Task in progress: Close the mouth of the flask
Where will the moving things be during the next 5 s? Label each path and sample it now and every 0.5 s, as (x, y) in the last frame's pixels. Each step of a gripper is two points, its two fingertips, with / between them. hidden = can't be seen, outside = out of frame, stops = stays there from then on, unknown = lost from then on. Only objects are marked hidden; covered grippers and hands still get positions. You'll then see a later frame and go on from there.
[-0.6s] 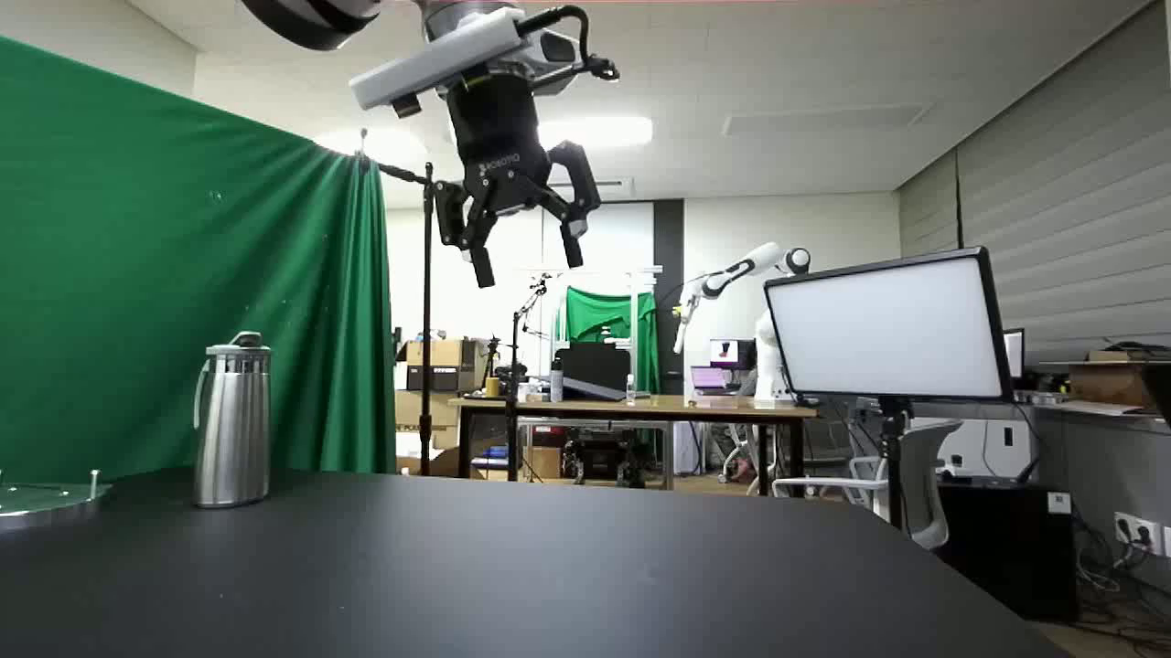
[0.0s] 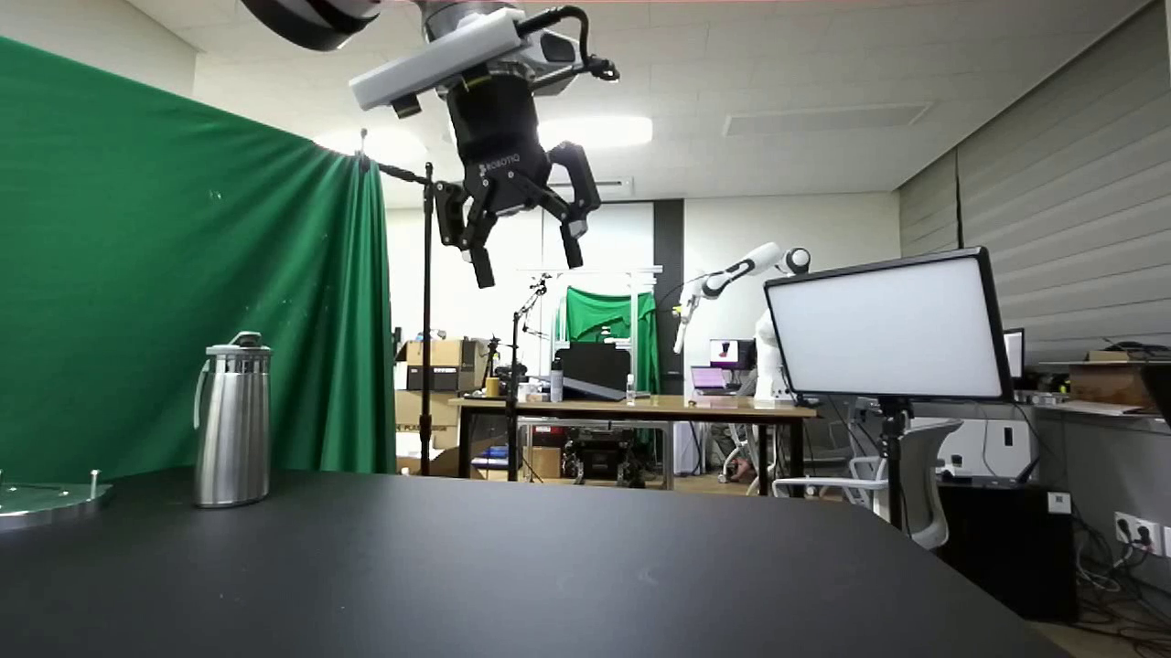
gripper: (575, 270)/(493, 289) (548, 282)/(467, 298) (437, 301)/(382, 307) (333, 308)/(318, 308) (316, 310)/(315, 310) (317, 308)/(317, 308) (306, 290)/(305, 290) (280, 291)/(280, 291) (280, 293)/(279, 293) (266, 308)/(265, 308) (256, 325)/(255, 325)

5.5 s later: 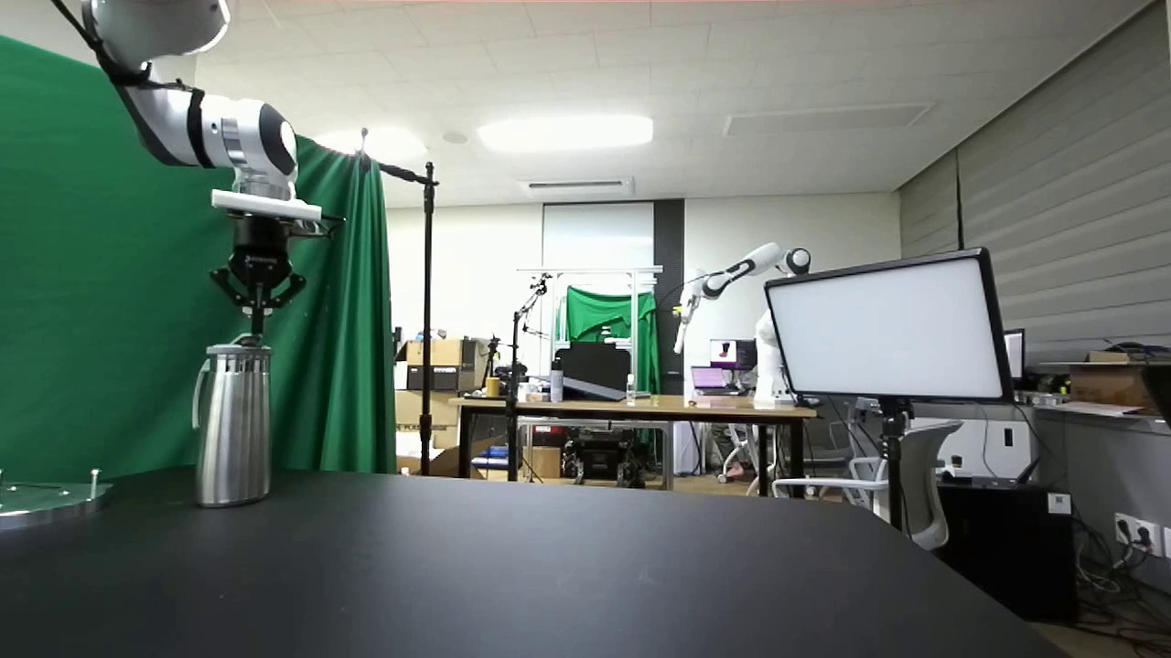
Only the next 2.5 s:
gripper: (259, 332)/(258, 332) (261, 335)/(260, 335) (263, 343)/(262, 343) (267, 342)/(267, 342) (264, 297)/(259, 297) (279, 249)/(239, 248)

